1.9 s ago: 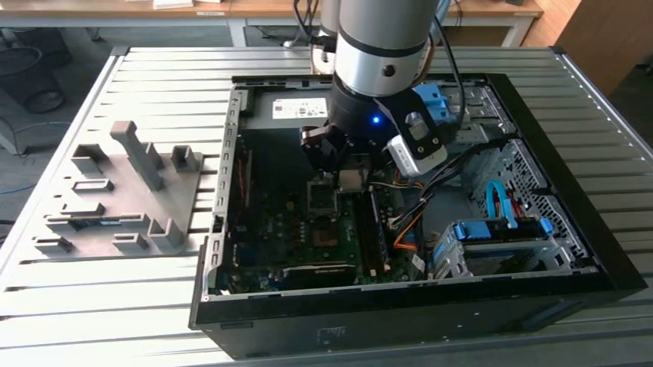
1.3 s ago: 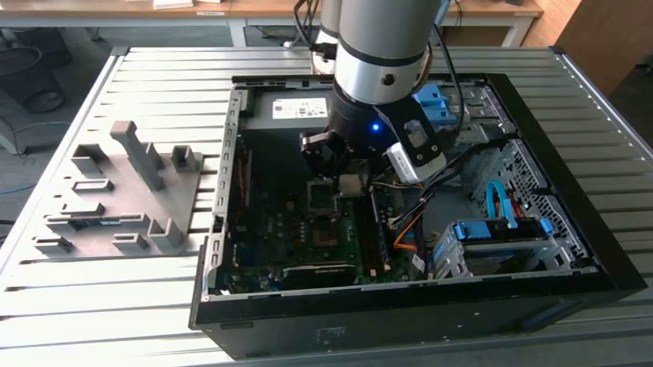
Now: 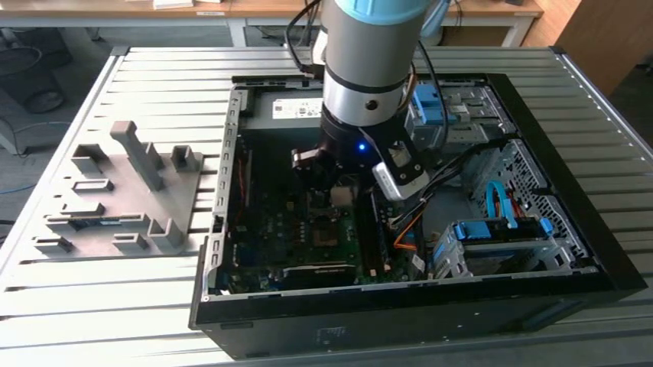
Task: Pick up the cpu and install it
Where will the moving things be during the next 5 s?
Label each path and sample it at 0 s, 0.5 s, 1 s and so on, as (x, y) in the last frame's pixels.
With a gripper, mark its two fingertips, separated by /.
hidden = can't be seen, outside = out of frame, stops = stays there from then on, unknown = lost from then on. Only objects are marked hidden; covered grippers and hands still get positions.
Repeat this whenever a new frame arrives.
square silver CPU: (342, 197) (340, 200) (339, 202) (339, 203) (337, 203) (335, 203) (334, 204) (333, 206) (332, 208) stops
gripper: (355, 200)/(330, 202) (354, 203)/(329, 205) (353, 206)/(328, 208) (353, 206)/(328, 208) (352, 206)/(327, 208) (350, 207)/(325, 209) (349, 208)/(325, 210) (348, 209)/(324, 211) (347, 212)/(322, 214) stops

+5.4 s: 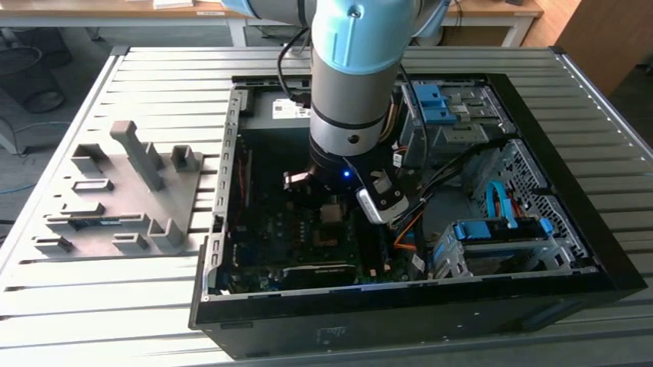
square silver CPU: (331, 213) (329, 216) (328, 220) (328, 224) (327, 227) (326, 229) (326, 232) stops
gripper: (345, 216)/(321, 218) (344, 219)/(320, 220) (343, 222)/(319, 224) (343, 227)/(318, 229) (342, 230)/(318, 232) (341, 233)/(317, 235) stops

